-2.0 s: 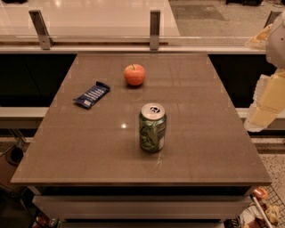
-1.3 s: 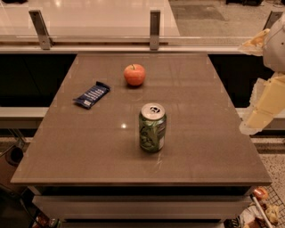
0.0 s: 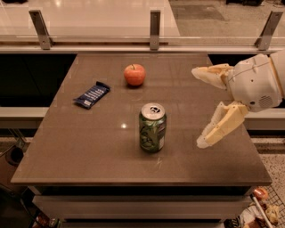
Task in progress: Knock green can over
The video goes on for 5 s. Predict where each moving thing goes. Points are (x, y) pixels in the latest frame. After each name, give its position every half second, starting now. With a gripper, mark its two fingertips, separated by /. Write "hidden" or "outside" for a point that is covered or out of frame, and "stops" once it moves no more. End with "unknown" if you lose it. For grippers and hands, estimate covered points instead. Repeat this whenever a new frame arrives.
green soda can: (153, 128) (153, 128) (153, 128) (153, 128) (153, 128) (153, 128) (152, 128) (151, 128) (150, 129) (157, 108) (164, 84)
white robot gripper with yellow fingers: (192, 71)/(199, 144) (175, 76)/(183, 143) (167, 84)/(175, 147) (163, 91)/(169, 149) (160, 99)/(163, 145) (158, 106)/(156, 142) (156, 109)/(153, 139) (155, 109)/(152, 139) (154, 110)/(151, 140) (163, 91)/(157, 119) (170, 69)/(162, 95)

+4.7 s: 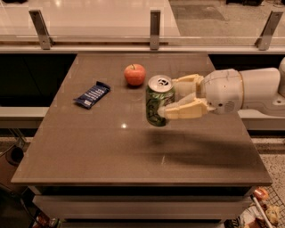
green soda can: (160, 101) (166, 76) (170, 60) (173, 50) (177, 39) (178, 37) (179, 31) (183, 21) (187, 13) (189, 10) (190, 13)
white robot gripper with yellow fingers: (166, 85)/(159, 112) (172, 60)/(163, 86) (177, 45)/(167, 70) (180, 35)/(170, 61) (184, 25)/(173, 51) (185, 22)/(174, 49) (185, 13)/(175, 46) (187, 3)/(179, 39) (192, 0)/(184, 33) (194, 0)/(186, 31) (195, 0)/(187, 33)

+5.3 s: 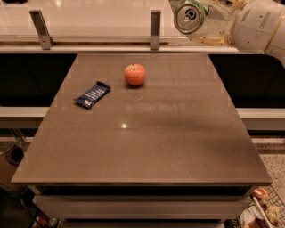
green soda can: (191, 16) (194, 16) (195, 13) (195, 13) (198, 14) (206, 10) (208, 9) (206, 15) (205, 21) (206, 39) (208, 66)
white robot gripper with yellow fingers: (195, 0)/(188, 35) (199, 0)/(192, 33) (202, 0)/(196, 28) (201, 1)/(197, 28) (200, 3)/(202, 27) (206, 3)/(211, 21) (207, 3)/(213, 18) (204, 17)/(211, 24) (200, 31)/(210, 31) (201, 50)/(212, 43) (204, 78)/(215, 67)

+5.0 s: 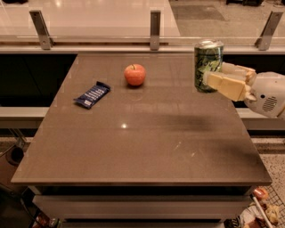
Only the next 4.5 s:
green soda can: (208, 66) (205, 71) (202, 78) (196, 95) (187, 114) (182, 121) (181, 121) (179, 123) (175, 128) (173, 131)
white robot gripper with yellow fingers: (204, 78)/(215, 67) (202, 82)/(212, 71) (202, 90)/(211, 76) (198, 106)/(207, 91) (193, 120)/(199, 106) (188, 123)/(193, 110) (188, 123)/(192, 110) (186, 125)/(190, 112) (184, 136)/(192, 110) (183, 144)/(195, 107)

